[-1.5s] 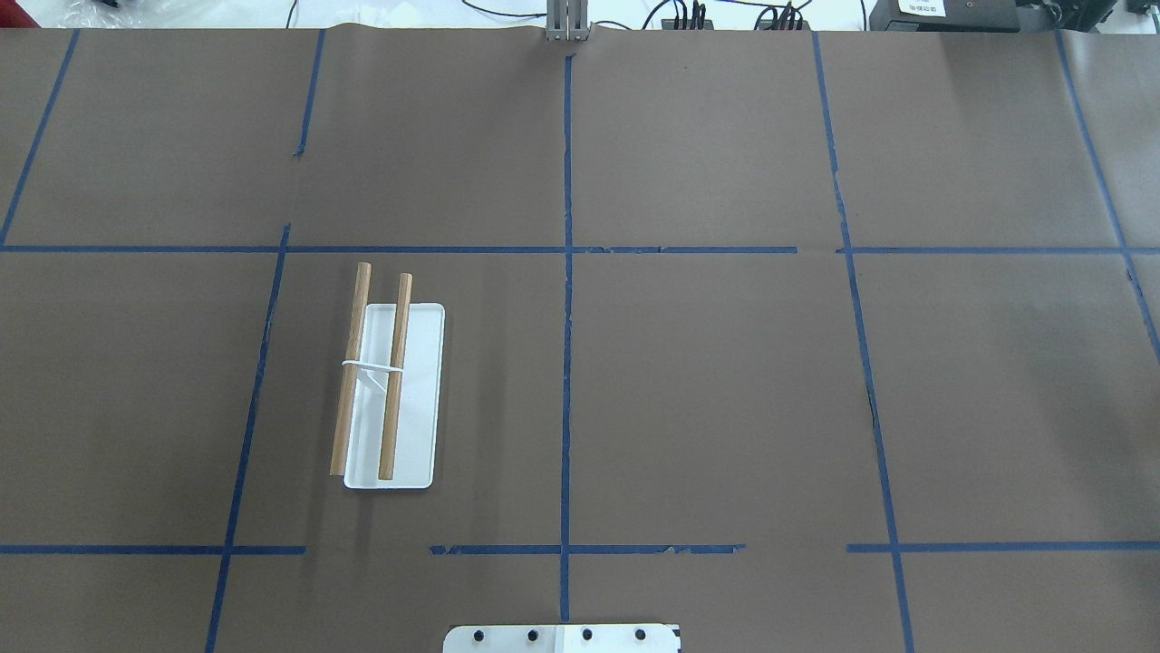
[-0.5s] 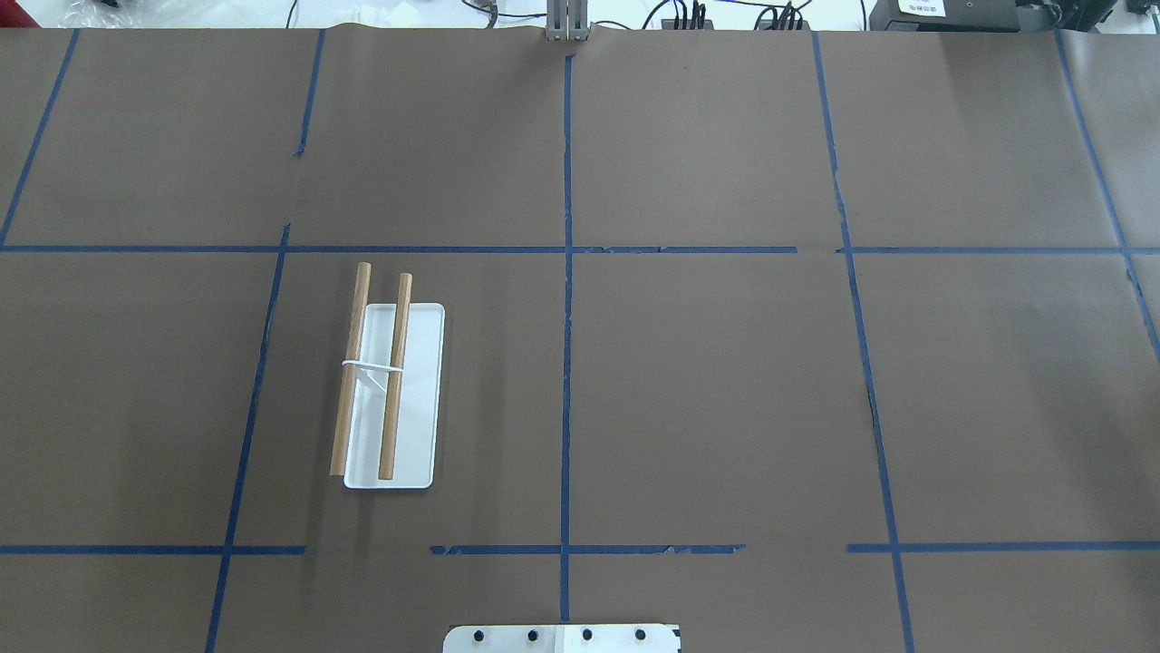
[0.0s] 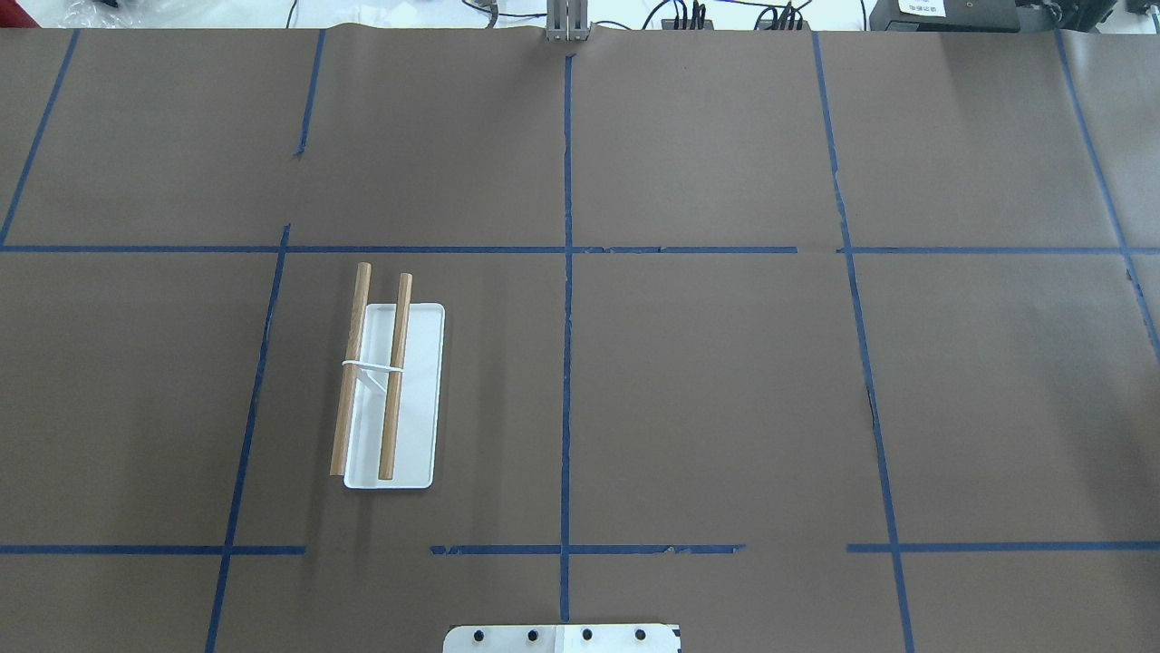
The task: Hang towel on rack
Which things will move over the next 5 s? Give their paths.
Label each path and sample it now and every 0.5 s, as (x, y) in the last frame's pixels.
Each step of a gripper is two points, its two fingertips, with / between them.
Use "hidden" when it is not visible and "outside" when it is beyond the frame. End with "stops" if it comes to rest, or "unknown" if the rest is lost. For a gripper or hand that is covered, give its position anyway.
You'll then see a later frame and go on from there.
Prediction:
purple towel: hidden hidden hidden hidden hidden hidden hidden hidden hidden (728, 287) (647, 289)
robot's left gripper: outside outside outside outside outside outside outside outside (80, 147)/(149, 124) (292, 193)/(361, 154) (430, 269)/(498, 219)
robot's right gripper: outside outside outside outside outside outside outside outside (952, 237)/(957, 237) (741, 270)/(747, 271) (654, 277)/(660, 277)

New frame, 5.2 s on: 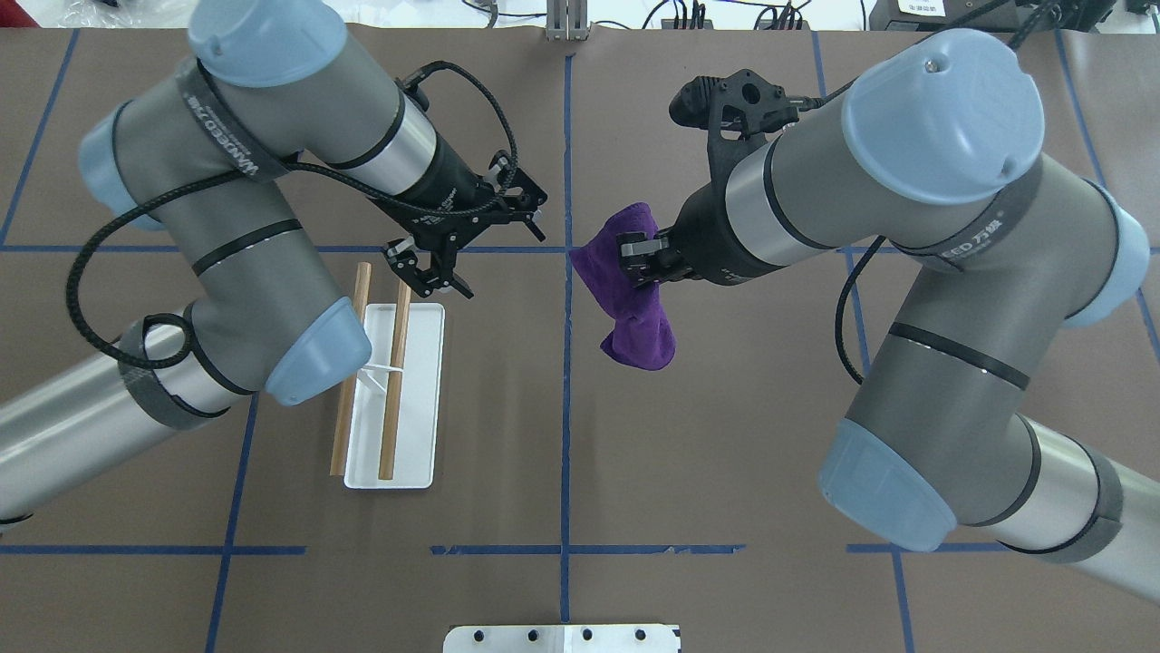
purple towel: (625, 287) (628, 288) (626, 287) (619, 284) (605, 294) (589, 310) (564, 323) (508, 324) (460, 324) (430, 322) (399, 321)
robot's left gripper: (471, 290)/(537, 239) (524, 298)/(582, 247) (550, 282)/(603, 232) (560, 285)/(610, 239) (578, 280)/(590, 269) (580, 273)/(581, 272) (573, 263)/(574, 262) (497, 274)/(498, 272) (385, 257)/(386, 256) (295, 261)/(296, 260) (258, 273)/(259, 272)
robot's right gripper: (637, 276)/(643, 276) (634, 278)/(640, 278) (632, 281)/(638, 280) (627, 277)/(633, 277) (634, 270)/(640, 270) (635, 270)/(644, 270) (623, 267)/(681, 264) (702, 288)/(784, 285) (769, 292)/(851, 292) (793, 294)/(875, 294) (801, 285)/(883, 287)

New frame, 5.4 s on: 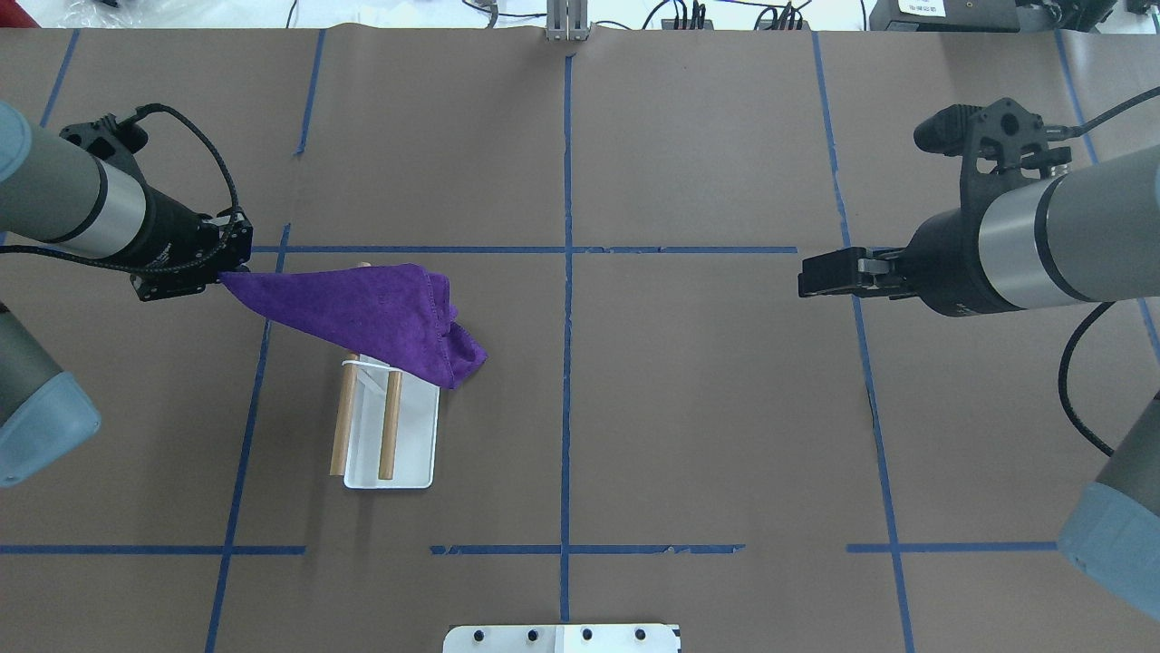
purple towel: (377, 319) (394, 322) stops
robot's left gripper: (246, 279)/(247, 278) (233, 283)/(252, 271) (211, 274)/(245, 258) (60, 188)/(114, 188) outside outside outside outside outside outside outside
robot's right gripper: (802, 285)/(884, 287) (806, 284)/(888, 287) (835, 278)/(917, 282) (982, 274)/(1064, 263) (1157, 238)/outside outside outside outside outside outside outside

